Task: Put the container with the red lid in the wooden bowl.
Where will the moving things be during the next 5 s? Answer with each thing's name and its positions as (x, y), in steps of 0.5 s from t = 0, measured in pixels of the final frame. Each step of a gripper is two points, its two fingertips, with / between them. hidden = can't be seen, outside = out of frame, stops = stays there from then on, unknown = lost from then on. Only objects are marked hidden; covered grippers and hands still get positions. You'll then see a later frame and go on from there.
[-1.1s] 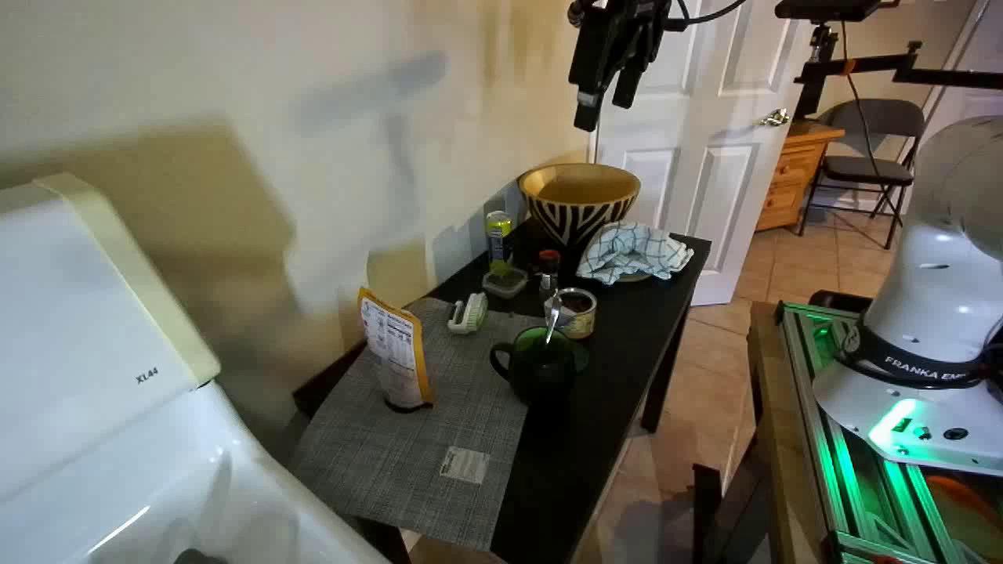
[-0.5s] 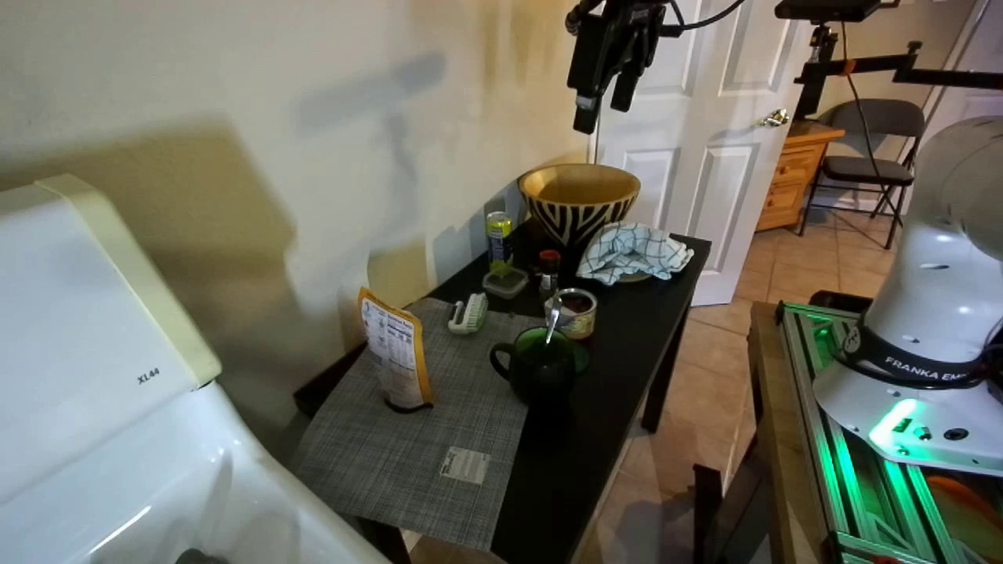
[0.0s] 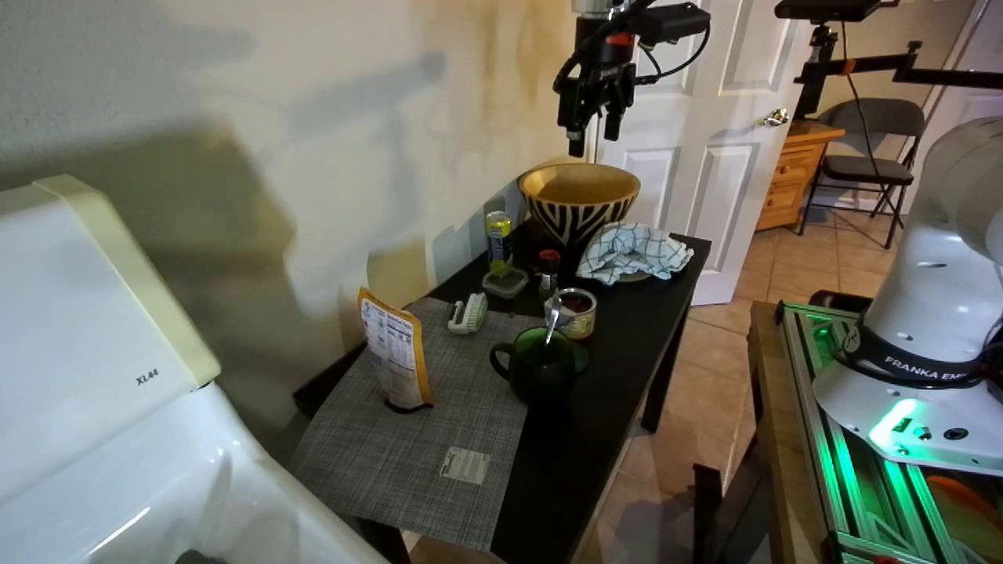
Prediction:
small shaker with red lid: (549, 274) (549, 274) (549, 274) (549, 274) (549, 274) (548, 274) (550, 271) (569, 227) (601, 143) (596, 126) (574, 158)
gripper: (610, 140)/(579, 156) (588, 185)/(549, 197) (580, 193)/(544, 208) (561, 235)/(537, 253) (552, 257)/(531, 277) (550, 264)/(534, 279) (552, 268)/(542, 278) (567, 214)/(557, 222) (617, 123)/(603, 125) (610, 108)/(594, 108) (575, 155)/(560, 156)

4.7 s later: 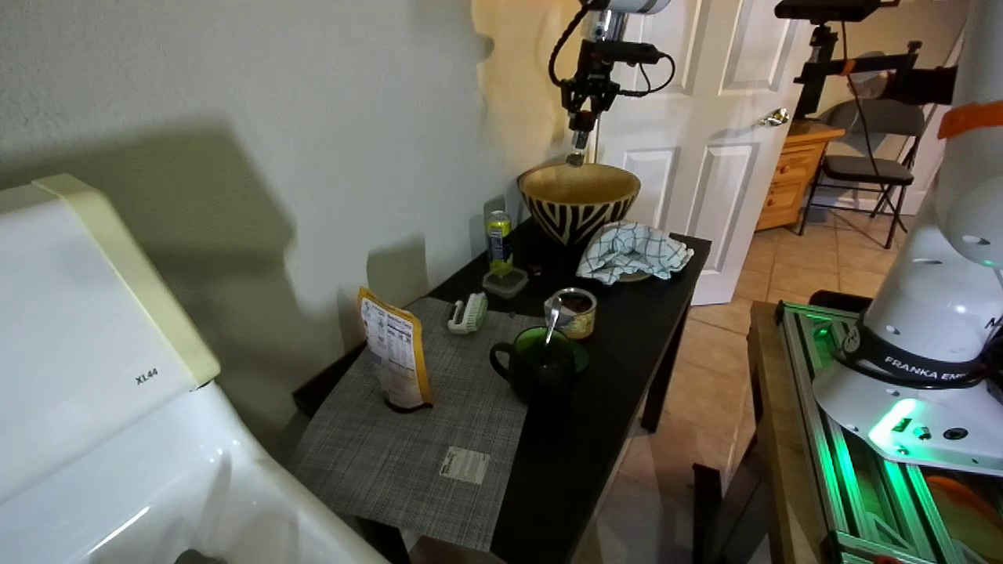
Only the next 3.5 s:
small shaker with red lid: (580, 139) (568, 175) (565, 188) (563, 200) (561, 210) hidden hidden hidden
gripper: (591, 129)/(575, 130) (576, 170)/(562, 171) (576, 191)/(561, 192) (570, 200)/(556, 202) (572, 202)/(557, 206) (577, 198)/(555, 204) (579, 163)/(553, 172) (595, 167)/(579, 183)

